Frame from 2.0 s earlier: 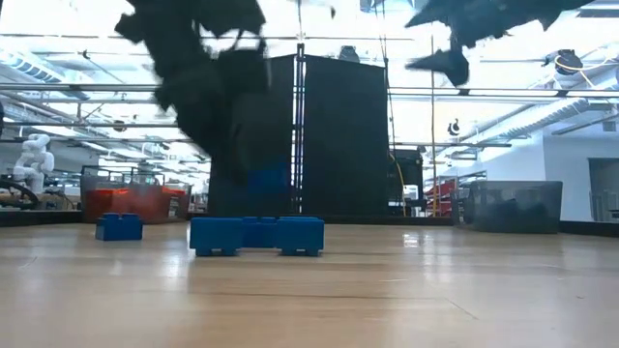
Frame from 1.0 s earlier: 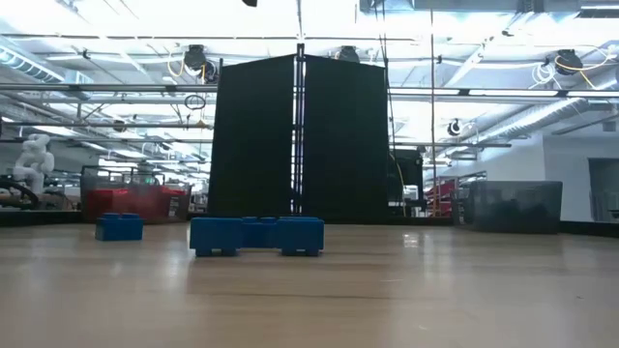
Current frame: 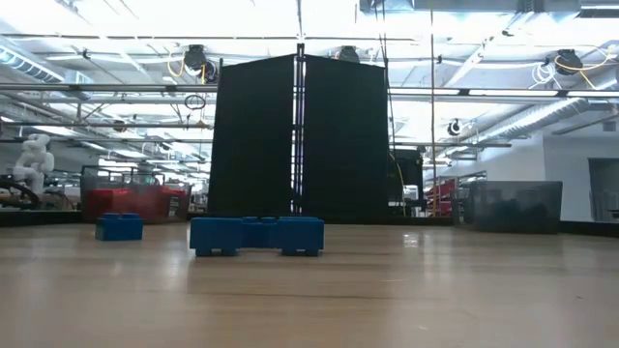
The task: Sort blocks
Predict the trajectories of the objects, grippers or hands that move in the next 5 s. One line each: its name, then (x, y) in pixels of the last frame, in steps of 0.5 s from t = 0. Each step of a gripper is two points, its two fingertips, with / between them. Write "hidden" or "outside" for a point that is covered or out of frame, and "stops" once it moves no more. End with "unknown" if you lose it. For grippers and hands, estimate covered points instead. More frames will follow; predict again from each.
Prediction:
blue toy block: hidden hidden (452, 75) (463, 94) (483, 125) (502, 156) (506, 179) (507, 199) (507, 207) stops
robot's left gripper: outside outside (297, 21)/outside (285, 43)/(305, 13) (274, 53)/(293, 25) (272, 55)/(291, 28) (272, 56)/(290, 29) (176, 113)/(160, 97) (150, 173)/(126, 172) (141, 194)/(138, 188) (128, 212)/(126, 211)
robot's right gripper: outside outside (376, 8)/(381, 15) (449, 130)/(460, 132) (477, 159)/(490, 160) (491, 170)/(504, 168) (471, 170)/(503, 169) (401, 81)/(418, 96) (385, 45)/(398, 65) stops

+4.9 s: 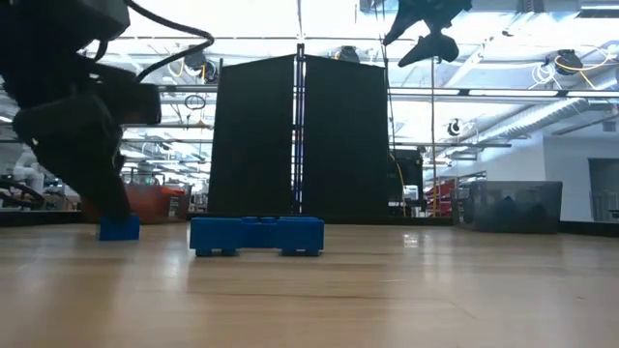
blue toy block: (119, 227) (120, 227) (171, 146) (248, 23) hidden hidden hidden hidden hidden hidden hidden
robot's left gripper: (134, 203)/(132, 199) (120, 228)/(120, 230) (176, 166)/(180, 158) outside outside outside outside outside outside outside outside
robot's right gripper: (385, 46)/(399, 66) (385, 46)/(399, 66) (383, 36)/(393, 58) outside outside outside outside outside outside outside outside

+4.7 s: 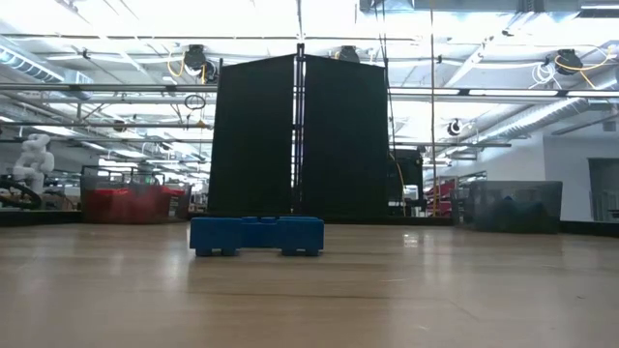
blue toy block: hidden hidden hidden hidden (466, 118) (476, 173) hidden hidden hidden hidden hidden
robot's left gripper: outside outside outside outside (228, 11)/outside (215, 22)/outside (217, 22)/outside (261, 95)/(290, 74) (300, 172)/(333, 166) (291, 214)/(321, 218) (285, 222)/(305, 225)
robot's right gripper: outside outside outside (432, 43)/(435, 43) (479, 128)/(487, 126) (476, 175)/(484, 174) (463, 175)/(489, 171) (423, 73)/(442, 82) (443, 54)/(461, 65) stops

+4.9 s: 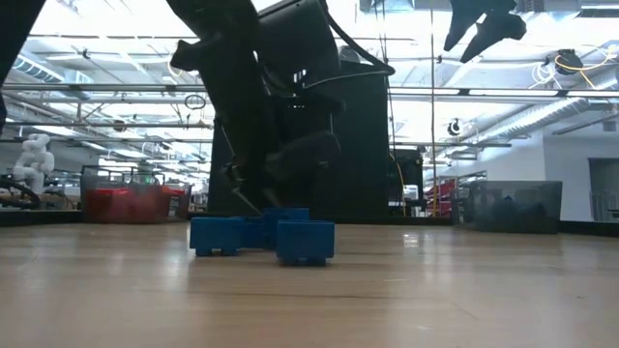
blue toy block: hidden hidden hidden hidden hidden hidden hidden hidden hidden (492, 69) (491, 118)
robot's left gripper: (285, 221)/(309, 224) (323, 170)/(335, 165) outside outside outside outside outside outside outside outside outside
robot's right gripper: (446, 52)/(462, 63) (438, 38)/(450, 51) outside outside outside outside outside outside outside (482, 54)/(492, 51) (483, 154)/(496, 152)

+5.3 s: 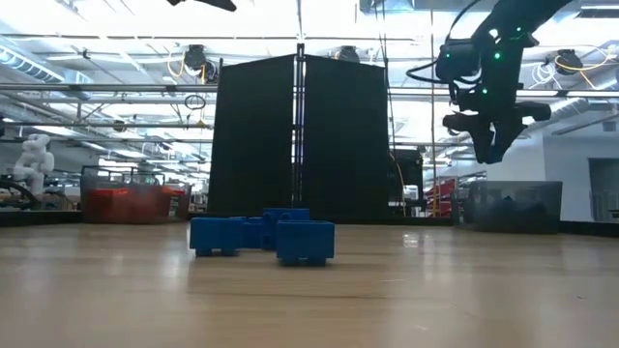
blue toy block: (490, 155) (494, 171) (497, 188) (501, 204) stops
blue toy block: (285, 229) (285, 229) (285, 229) (285, 229) (289, 227) (318, 155) hidden hidden hidden hidden hidden
robot's left gripper: outside (249, 7)/outside (321, 90)/(316, 74) (313, 200)/(288, 204) (308, 205)/(305, 206) (329, 136)/(330, 132) outside outside outside outside outside
robot's right gripper: (484, 162)/(496, 160) (467, 159)/(494, 157) (441, 92)/(461, 107) (453, 82)/(471, 98) (454, 81)/(472, 97) (458, 43)/(469, 67) outside outside outside outside outside

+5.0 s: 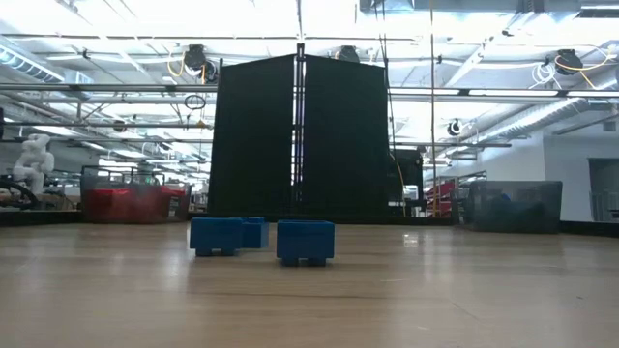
blue toy block: hidden hidden hidden (458, 16) (491, 108) (491, 156) hidden hidden hidden hidden hidden
robot's left gripper: outside outside outside outside outside outside outside (270, 8)/outside (319, 124)/(319, 92) (310, 183)/(308, 173) (326, 177)/(330, 163)
robot's right gripper: outside outside outside outside (481, 121)/(492, 119) (487, 160)/(499, 160) (474, 159)/(504, 159) (417, 55)/(432, 72) (413, 15)/(423, 39) (416, 16)/(425, 39) (418, 17)/(427, 41)

